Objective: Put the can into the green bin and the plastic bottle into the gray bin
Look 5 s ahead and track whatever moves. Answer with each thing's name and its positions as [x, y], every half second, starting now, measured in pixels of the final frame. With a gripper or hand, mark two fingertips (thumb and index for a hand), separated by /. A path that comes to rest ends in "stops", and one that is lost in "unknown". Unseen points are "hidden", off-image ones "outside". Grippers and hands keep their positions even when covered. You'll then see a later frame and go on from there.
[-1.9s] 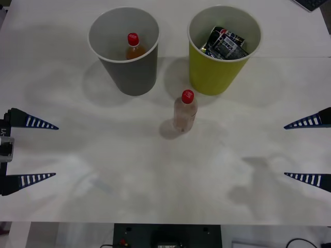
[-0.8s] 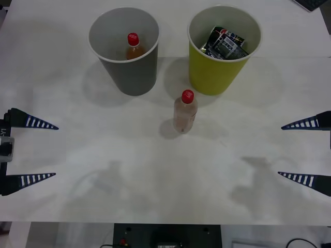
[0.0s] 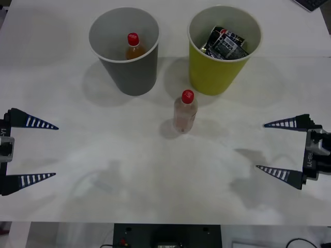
clear plastic bottle with red cap: [185, 113] [185, 113] [185, 113] [185, 113] [185, 113] [185, 113] [185, 113] [185, 113] [186, 112] [190, 113] [202, 117]
robot's right gripper: [259, 164]/[265, 127] [243, 158]/[250, 123] [222, 147]/[232, 116] [206, 141]/[218, 112] [194, 137]/[206, 110] [181, 129]/[194, 104] [173, 127]/[188, 102] [172, 123]/[184, 102] [176, 116]/[179, 110] [180, 117]/[183, 110] [192, 123]/[195, 117]

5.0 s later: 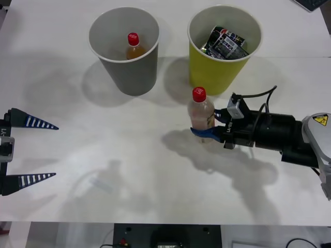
clear plastic bottle with red cap: [202, 117] [212, 112] [220, 102] [218, 86] [201, 58] [165, 20] [143, 11] [122, 4] [121, 17] [124, 34] [126, 49]
orange drink bottle with red cap: [136, 56] [136, 56] [136, 56] [135, 55] [130, 48] hidden hidden hidden hidden hidden hidden
human hand: outside outside outside [101, 14]/[111, 18] [120, 28]/[129, 32] outside outside outside outside outside outside
robot's right gripper: [192, 123]/[195, 117] [202, 120]/[205, 114] [210, 112]/[214, 106] [209, 99]/[214, 93] [192, 70]/[197, 64] [157, 28]/[162, 23] [120, 5]/[127, 1] [110, 5]/[117, 0] [105, 12]/outside [116, 7]/outside [151, 11]/outside

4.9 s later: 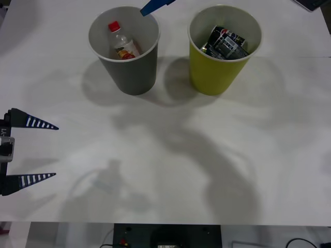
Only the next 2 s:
robot's right gripper: [145, 8]/outside [180, 43]/[194, 14] [208, 93]/[216, 53] [244, 143]/[243, 96] [273, 170]/[269, 123]

